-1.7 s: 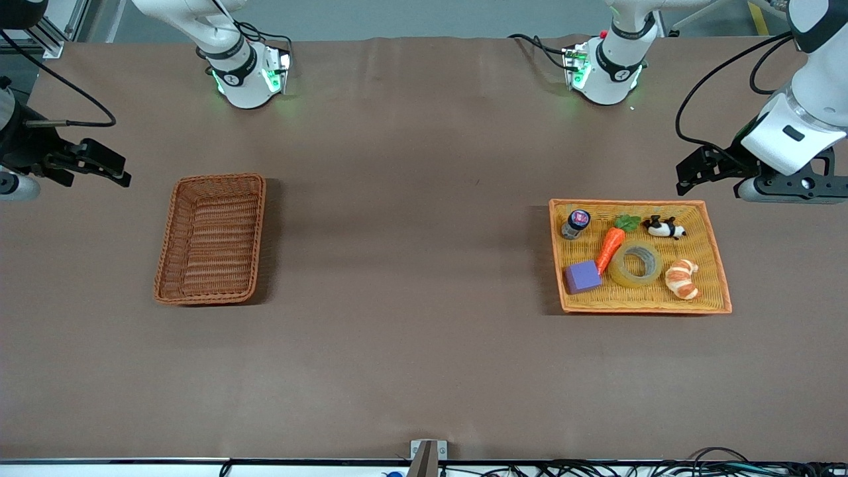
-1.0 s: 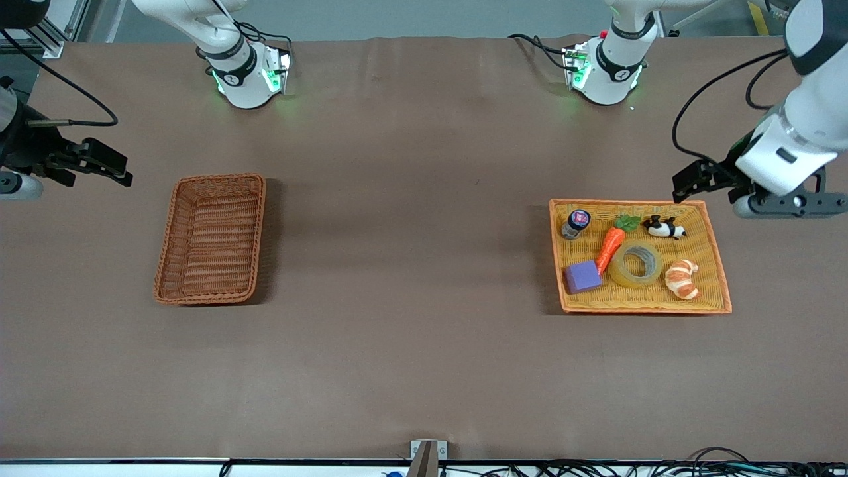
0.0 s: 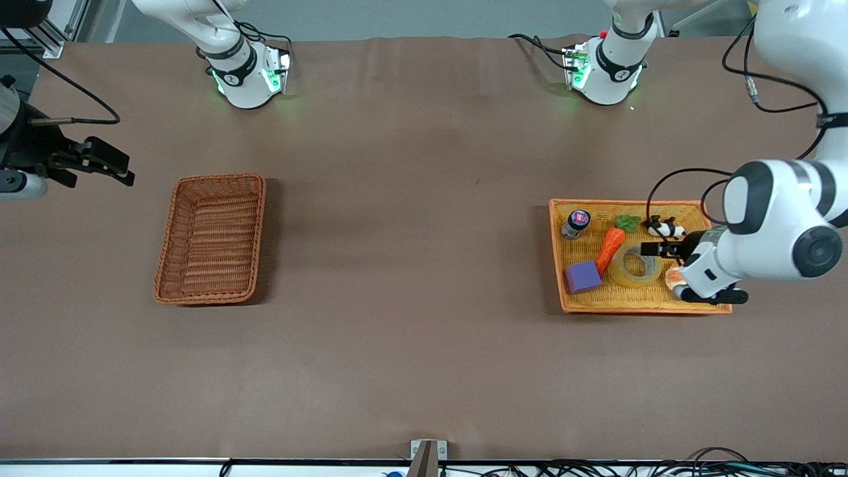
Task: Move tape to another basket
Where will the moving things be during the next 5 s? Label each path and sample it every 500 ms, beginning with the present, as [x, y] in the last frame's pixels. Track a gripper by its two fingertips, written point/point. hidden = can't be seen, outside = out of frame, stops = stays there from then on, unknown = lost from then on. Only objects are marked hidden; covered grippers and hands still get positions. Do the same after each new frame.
yellow tape roll: [636, 265] [636, 265] [636, 265] [613, 259] [553, 243] [494, 227] [439, 222] [386, 224] [351, 227] [361, 237] [370, 244]
robot's left gripper: [644, 249]/[681, 251] [636, 263]/[670, 265] [635, 258]/[666, 261] [650, 263]/[658, 264] [643, 264]/[652, 265] [533, 233]/[542, 235] [432, 206]/[440, 209] [387, 220]/[394, 224] [369, 228]/[376, 231] [364, 229]/[379, 233] [365, 227]/[393, 233]
robot's right gripper: [78, 183]/[131, 181] [77, 183]/[130, 181] [72, 182]/[125, 181] [69, 182]/[123, 181] [68, 182]/[122, 181] [67, 183]/[122, 179] [65, 184]/[120, 179] [60, 184]/[114, 180] [61, 186]/[116, 182] [62, 187]/[116, 183] [71, 194]/[125, 188]

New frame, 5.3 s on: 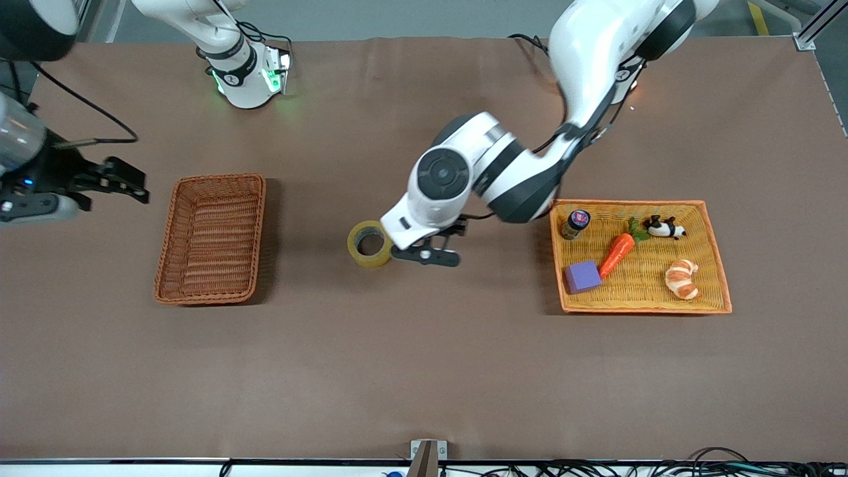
yellow tape roll: [370, 244] [370, 244] [370, 244] [370, 244] [363, 245] [342, 251] [320, 257] [291, 257] [242, 242] [211, 232] [216, 232]
robot's left gripper: [409, 225]/[448, 231] [519, 232]/[568, 235] [640, 202]/[693, 201] [688, 186]/[742, 186] [697, 182]/[750, 181] [684, 188]/[737, 187] [683, 190]/[736, 189] [685, 191]/[737, 190] [683, 198]/[735, 197] [678, 202]/[728, 201] [677, 204]/[727, 203]
robot's right gripper: [97, 207]/[150, 200] [251, 246]/[295, 241] [315, 243]/[353, 239] [332, 244]/[367, 239] [335, 249]/[369, 244] [343, 251]/[363, 248] [342, 252]/[350, 251] [236, 262]/[246, 263] [172, 245]/[181, 244] [192, 237]/[200, 236] [194, 238]/[202, 237]

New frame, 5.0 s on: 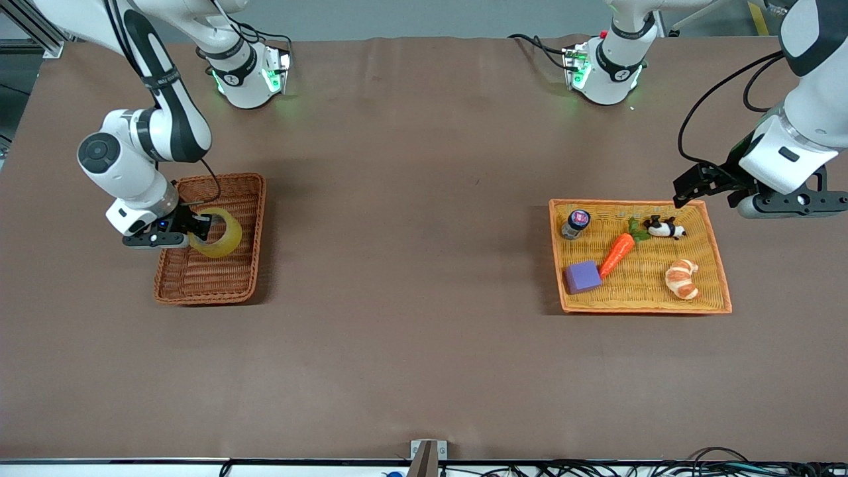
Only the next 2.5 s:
robot's right gripper: [194, 238]/[202, 237] [203, 238]/[211, 237] [176, 241]/[205, 240] [77, 203]/[126, 204] [38, 165]/[93, 169] [41, 162]/[96, 165]

